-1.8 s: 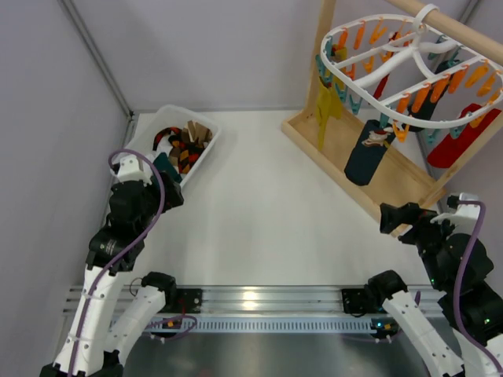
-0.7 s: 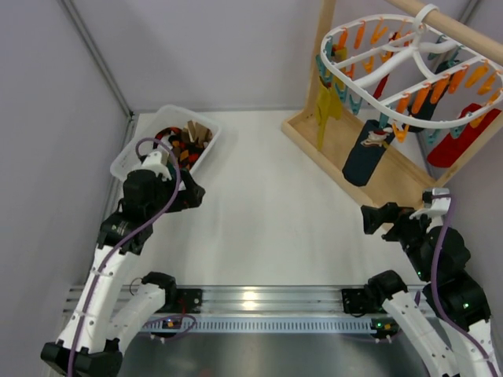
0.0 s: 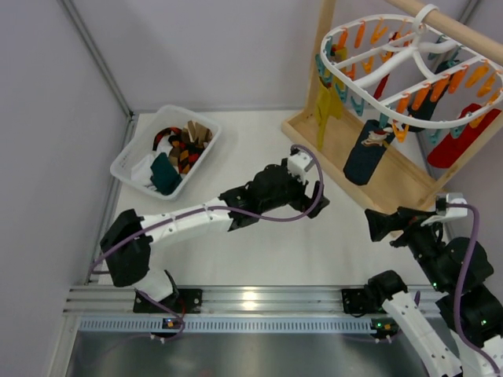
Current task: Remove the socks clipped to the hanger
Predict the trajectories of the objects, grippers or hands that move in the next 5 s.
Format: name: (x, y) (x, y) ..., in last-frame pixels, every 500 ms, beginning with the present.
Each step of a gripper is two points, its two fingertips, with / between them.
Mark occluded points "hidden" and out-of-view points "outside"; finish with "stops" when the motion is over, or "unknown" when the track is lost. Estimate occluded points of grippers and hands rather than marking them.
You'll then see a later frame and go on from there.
dark green reindeer sock: (368, 152) (368, 153) (371, 157) (374, 161) (383, 165) (392, 171) (395, 176) (393, 178) (391, 180) hidden hidden
yellow sock: (324, 112) (324, 112) (324, 112) (324, 112) (324, 114) (326, 119) (328, 123) stops
yellow sock: (335, 85) (335, 85) (335, 85) (335, 85) (332, 86) (326, 88) (321, 90) (321, 89) (320, 88) (320, 90) (323, 92)
red sock: (386, 67) (386, 67) (386, 65) (385, 64) (383, 59) (375, 58) (368, 61) (368, 60) (365, 59) (366, 61) (367, 64)
red sock: (462, 136) (462, 136) (463, 134) (464, 132) (473, 124) (474, 116) (464, 115) (460, 117) (459, 116) (460, 117) (463, 118)
dark green sock: (432, 97) (432, 97) (432, 94) (432, 91) (432, 84) (431, 75) (428, 71) (427, 72) (424, 72) (424, 74) (426, 76)
robot's left gripper: (307, 185)/(328, 201) (346, 150)/(361, 168) (366, 172)/(367, 175) (359, 185)/(359, 185) (376, 197)/(376, 197) (382, 195)/(382, 195) (386, 197)/(386, 197) (388, 199)/(388, 199) (387, 200)/(387, 200) (384, 206)/(384, 206) (336, 193)/(336, 193)
robot's right gripper: (368, 208)/(399, 206) (370, 217)/(401, 211) (367, 219)/(397, 212) (387, 192)/(420, 194) (402, 148)/(428, 151) (389, 134)/(411, 136) (391, 132)/(413, 132) (402, 132)/(424, 133) (399, 126)/(415, 127) (406, 125)/(416, 125) (391, 128)/(422, 130)

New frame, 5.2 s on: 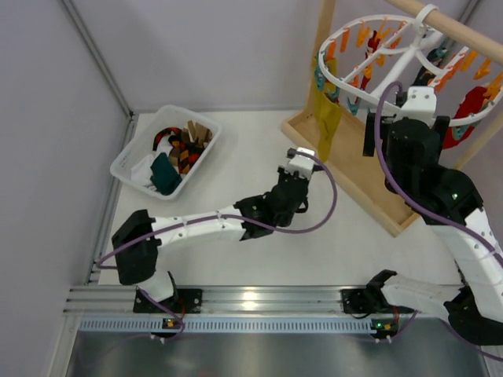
yellow sock: (328, 124) (328, 122) (327, 122) (327, 122) (326, 121) (327, 121) (329, 123) (344, 138) (342, 143) (340, 147) (337, 148)
yellow sock: (324, 93) (329, 94) (329, 94) (329, 94) (328, 94) (328, 94) (328, 95) (326, 99) (311, 106) (313, 110) (314, 105)
red sock: (367, 66) (374, 68) (374, 69) (374, 69) (375, 69) (374, 69) (374, 68) (369, 68) (342, 67) (340, 69) (351, 66)
red sock: (465, 118) (467, 121) (467, 122) (468, 123) (465, 124) (466, 123) (466, 121) (474, 107) (457, 90) (458, 86) (464, 96)
dark green sock: (425, 77) (428, 87) (428, 89) (428, 90) (428, 90) (428, 90) (427, 88) (427, 74) (402, 64) (402, 64) (414, 66)
robot's left gripper: (300, 172)/(300, 172) (209, 141)/(209, 141) (157, 148)/(177, 136) (222, 137)/(248, 135) (310, 154)/(336, 168) (307, 142)/(327, 149) (326, 147)/(326, 147) (352, 178)/(352, 178) (337, 185)/(337, 185) (328, 190)/(328, 190) (330, 192)/(330, 192)
robot's right gripper: (379, 133)/(422, 135) (385, 155)/(428, 154) (386, 169)/(427, 166) (371, 177)/(408, 174) (377, 181)/(413, 179) (370, 185)/(404, 180) (359, 177)/(393, 171) (343, 137)/(378, 127) (322, 124)/(352, 115) (336, 123)/(365, 116) (326, 122)/(349, 116)

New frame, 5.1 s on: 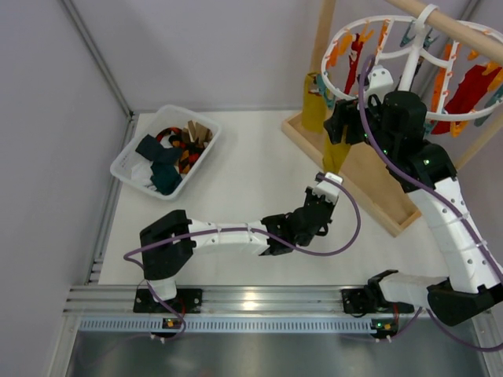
yellow sock: (336, 148) (337, 154) (337, 158) (336, 161) (335, 163) (310, 223) (218, 157) (184, 152) (175, 163) stops
yellow sock: (314, 103) (323, 104) (322, 100) (325, 101) (322, 100) (324, 100) (323, 108) (318, 110) (323, 111) (322, 107) (324, 102)
red sock: (354, 64) (359, 62) (360, 60) (364, 58) (362, 60) (362, 59) (356, 65) (345, 66) (348, 69) (355, 70) (362, 72)
red sock: (465, 99) (473, 92) (469, 94) (472, 95) (472, 101) (469, 97) (472, 95) (462, 86) (462, 93) (465, 101) (468, 111)
dark green sock: (417, 67) (419, 69) (418, 67) (421, 68) (422, 68) (421, 68) (416, 70) (395, 76) (398, 79) (405, 85) (416, 86)
robot's left gripper: (330, 193)/(330, 193) (331, 196)/(331, 196) (332, 198)/(332, 198) (333, 200)/(333, 200) (332, 202)/(332, 202) (314, 204)/(314, 204) (215, 149)/(215, 149) (173, 126)/(173, 126) (166, 139)/(189, 125) (251, 129)/(271, 131) (292, 116)/(303, 124)
robot's right gripper: (326, 123)/(348, 116) (328, 121)/(355, 116) (330, 115)/(350, 111) (336, 112)/(348, 109) (339, 109)/(346, 108) (339, 108)/(347, 108) (346, 116)/(354, 115) (339, 123)/(362, 120) (338, 149)/(367, 140) (353, 182)/(383, 171) (355, 198)/(384, 183)

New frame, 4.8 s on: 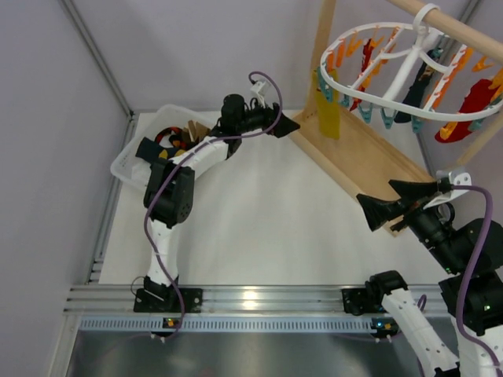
yellow sock: (327, 104) (318, 98) (319, 101) (315, 105) (309, 110) (335, 140) (351, 150) (358, 157) (368, 166) (382, 176) (394, 185)
red sock: (362, 74) (360, 69) (357, 67) (358, 72) (362, 72) (337, 75) (316, 96) (319, 109) (323, 112) (326, 121) (332, 134)
red sock: (468, 111) (468, 112) (466, 106) (468, 106) (466, 113) (460, 89) (404, 78) (402, 73) (403, 77) (391, 66) (378, 61)
dark green sock: (417, 87) (413, 85) (409, 84) (412, 84) (416, 88) (393, 75) (358, 67) (356, 67) (359, 72) (351, 76) (345, 80)
robot's left gripper: (285, 119)/(298, 126) (306, 104)/(316, 116) (315, 114)/(326, 127) (328, 129)/(328, 129) (311, 139)/(311, 139) (349, 174)/(349, 174) (357, 190)/(357, 190) (357, 189)/(357, 189) (366, 194)/(366, 194) (373, 205)/(373, 205) (379, 208)/(379, 208)
robot's right gripper: (359, 193)/(389, 180) (346, 209)/(369, 191) (343, 215)/(364, 194) (341, 212)/(361, 193) (363, 209)/(390, 190) (366, 188)/(397, 177) (378, 146)/(413, 140) (355, 129)/(379, 128) (352, 126)/(377, 122) (352, 135)/(379, 129) (375, 141)/(401, 138)

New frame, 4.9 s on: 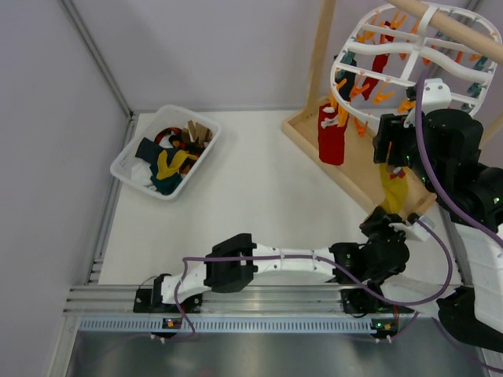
yellow sock: (394, 185) (394, 186) (393, 187) (391, 188) (391, 188) (386, 211) (323, 194) (279, 182) (197, 139) (168, 137) (164, 141)
red sock: (332, 134) (331, 134) (327, 131) (328, 131) (322, 130) (328, 131) (330, 134) (328, 142) (325, 146) (332, 150) (336, 147)
red sock: (378, 61) (379, 61) (382, 59) (379, 59) (380, 57) (381, 58) (381, 66) (372, 69) (362, 66) (373, 51) (362, 47)
dark green sock: (345, 80) (346, 80) (345, 78) (344, 78) (343, 77) (345, 77) (345, 83) (337, 91) (330, 95) (338, 91) (333, 94)
robot's left gripper: (379, 208)/(379, 208) (380, 207)/(380, 207) (381, 209)/(381, 209) (384, 212)/(384, 212) (385, 213)/(385, 213) (378, 221)/(378, 221) (336, 211)/(336, 211) (240, 162)/(240, 162) (192, 138)/(192, 138) (166, 149)/(175, 144) (171, 152)/(193, 139)
robot's right gripper: (374, 139)/(401, 136) (377, 144)/(403, 143) (380, 140)/(406, 140) (388, 134)/(413, 135) (397, 134)/(407, 134) (394, 134)/(405, 134) (387, 134)/(397, 134) (398, 142)/(409, 142) (400, 148)/(411, 149) (404, 147)/(414, 149) (405, 146)/(415, 148)

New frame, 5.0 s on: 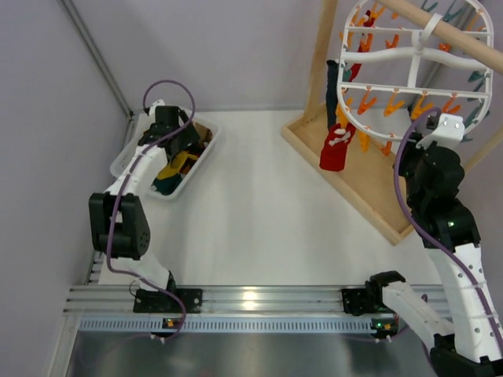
red sock: (336, 147) (336, 155) (340, 148) (339, 148) (339, 152) (334, 157) (347, 155) (362, 161) (384, 168) (388, 170) (387, 172)
red sock: (361, 47) (360, 47) (365, 63) (374, 67) (378, 69) (374, 67) (369, 72) (365, 70) (326, 80) (330, 79) (325, 84)
dark green sock: (332, 94) (332, 95) (337, 97) (341, 95) (344, 96) (342, 96) (336, 104) (338, 108) (330, 130) (342, 127) (337, 134)
white clip hanger: (415, 67) (415, 67) (420, 72) (423, 76) (425, 78) (426, 76) (424, 78) (425, 77) (420, 71) stops
robot's left gripper: (171, 150)/(193, 137) (228, 143)/(254, 141) (299, 151)/(312, 168) (325, 148)/(332, 167) (334, 161)/(337, 169) (335, 169)/(335, 169) (354, 170)/(354, 170) (362, 185)/(362, 185) (371, 188)/(371, 188) stops
robot's right gripper: (406, 146)/(415, 148) (405, 147)/(414, 149) (403, 145)/(422, 150) (393, 148)/(431, 156) (389, 155)/(428, 158) (367, 169)/(399, 161) (367, 162)/(399, 154) (387, 148)/(424, 145) (383, 135)/(413, 135) (386, 143)/(414, 142) (387, 156)/(414, 155)

